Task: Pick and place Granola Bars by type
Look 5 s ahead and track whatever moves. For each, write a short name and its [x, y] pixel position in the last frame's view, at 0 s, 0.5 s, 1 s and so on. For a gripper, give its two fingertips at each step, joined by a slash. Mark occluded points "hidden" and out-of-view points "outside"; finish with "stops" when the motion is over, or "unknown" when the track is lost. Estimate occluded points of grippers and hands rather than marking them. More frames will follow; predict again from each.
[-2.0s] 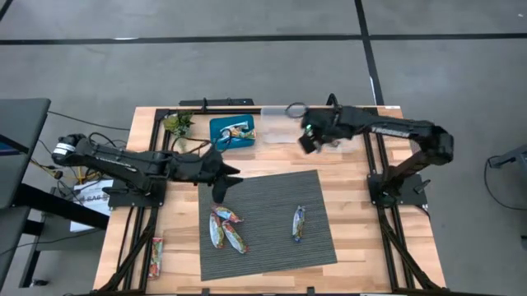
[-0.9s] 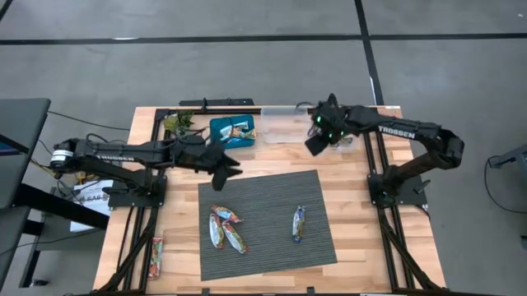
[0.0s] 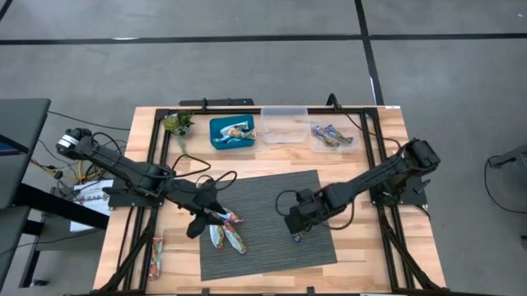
granola bar with blue ends: [298, 224] [295, 224] [285, 220] [311, 168] [325, 134] [321, 132] [318, 135] hidden hidden [317, 135] [317, 135]
robot's left gripper: [226, 215]/[224, 225] [224, 217]/[222, 227] [225, 217]/[223, 226] [235, 184]/[237, 192] [236, 148]/[240, 153] [232, 145]/[237, 149] [231, 166]/[235, 172] [196, 200]/[198, 209] [167, 232]/[175, 236] [157, 253]/[166, 256] [149, 250]/[158, 252]
robot's right gripper: [300, 223]/[306, 221] [294, 228]/[300, 225] [284, 222]/[285, 222] [299, 167]/[299, 167] [327, 125]/[327, 125] [327, 127]/[330, 125] [303, 130]/[308, 124] [288, 186]/[290, 178] [285, 209]/[287, 202] stops

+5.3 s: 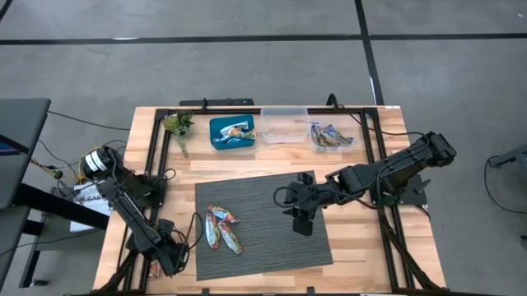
granola bar with red ends: [156, 257] [155, 259] [155, 261] [224, 248] [251, 213] [272, 158] [276, 123] [277, 117] [276, 118] [280, 119] [283, 120]
robot's left gripper: [150, 250]/[159, 253] [151, 252]/[157, 254] [161, 254]/[161, 254] [202, 250]/[202, 250] [251, 210]/[251, 210] [279, 150]/[279, 150] [273, 112]/[273, 112] [276, 105]/[277, 105] [279, 109]/[282, 114] [261, 149]/[262, 154] [226, 193]/[228, 198]
robot's right gripper: [284, 213]/[285, 205] [283, 213]/[284, 205] [284, 213]/[284, 205] [284, 220]/[283, 212] [294, 204]/[292, 195] [301, 146]/[305, 139] [303, 122]/[308, 119] [299, 116]/[304, 113] [297, 123]/[301, 119] [302, 160]/[303, 154] [309, 190]/[308, 182]

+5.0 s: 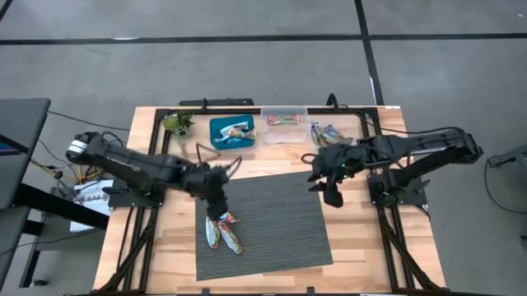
granola bar with red ends: [223, 215] [223, 215] hidden hidden hidden [269, 144] [274, 114] [282, 125] [288, 132] stops
robot's left gripper: [226, 193]/[228, 198] [223, 213]/[224, 219] [229, 213]/[230, 224] [230, 216]/[230, 224] [247, 209]/[247, 209] [276, 145]/[277, 145] [281, 113]/[282, 113] [279, 105]/[284, 110] [267, 144]/[271, 149] [237, 189]/[243, 194] [209, 228]/[217, 228]
robot's right gripper: [309, 190]/[308, 182] [312, 200]/[311, 192] [313, 201]/[312, 193] [313, 201]/[312, 193] [309, 202]/[308, 194] [307, 155]/[310, 148] [313, 126]/[318, 121] [313, 122]/[318, 118] [310, 136]/[315, 131] [310, 150]/[313, 143] [309, 160]/[312, 153]

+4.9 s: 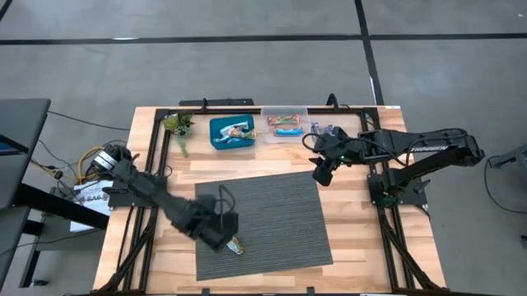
granola bar with red ends: hidden hidden hidden hidden [231, 207] [251, 159] [269, 135] [277, 131] [286, 127] stops
robot's left gripper: [213, 224]/[221, 224] [206, 228]/[214, 227] [206, 227]/[213, 227] [212, 227]/[212, 227] [228, 198]/[228, 198] [252, 149]/[252, 149] [271, 124]/[271, 124] [280, 113]/[281, 114] [277, 122]/[282, 127] [257, 165]/[261, 167] [237, 220]/[242, 221]
robot's right gripper: [309, 159]/[313, 152] [308, 160]/[311, 153] [308, 161]/[311, 154] [308, 161]/[311, 154] [302, 184]/[300, 176] [295, 151]/[297, 145] [311, 121]/[315, 118] [316, 119]/[320, 115] [310, 127]/[314, 124] [305, 162]/[307, 157] [317, 205]/[315, 200]

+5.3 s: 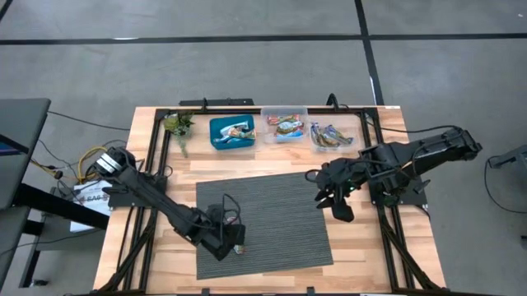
granola bar with red ends: [235, 236] [235, 236] [241, 235] [256, 227] [275, 145] [280, 124] [285, 123] [289, 124] stops
robot's left gripper: [227, 234]/[232, 234] [226, 237]/[237, 237] [235, 237]/[242, 237] [253, 227]/[253, 227] [277, 154]/[277, 154] [280, 119]/[280, 119] [279, 112]/[281, 114] [287, 120]/[290, 125] [294, 131]/[296, 138] [296, 147]/[300, 155] [296, 169]/[298, 176]
robot's right gripper: [317, 207]/[316, 201] [316, 208]/[315, 202] [316, 207]/[314, 200] [310, 197]/[309, 191] [304, 158]/[306, 153] [313, 124]/[317, 120] [315, 119]/[320, 116] [311, 136]/[314, 132] [331, 162]/[331, 157] [340, 173]/[338, 168] [336, 182]/[334, 176]

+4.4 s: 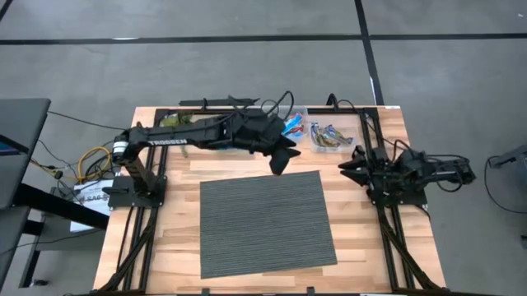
robot's left gripper: [296, 145]/[299, 152] [296, 161]/[299, 169] [295, 189]/[296, 198] [257, 219]/[255, 226] [215, 221]/[210, 228] [207, 218]/[201, 225] [206, 210]/[200, 218] [201, 197]/[197, 205] stops
robot's right gripper: [341, 171]/[339, 166] [337, 181]/[335, 176] [331, 184]/[330, 178] stops

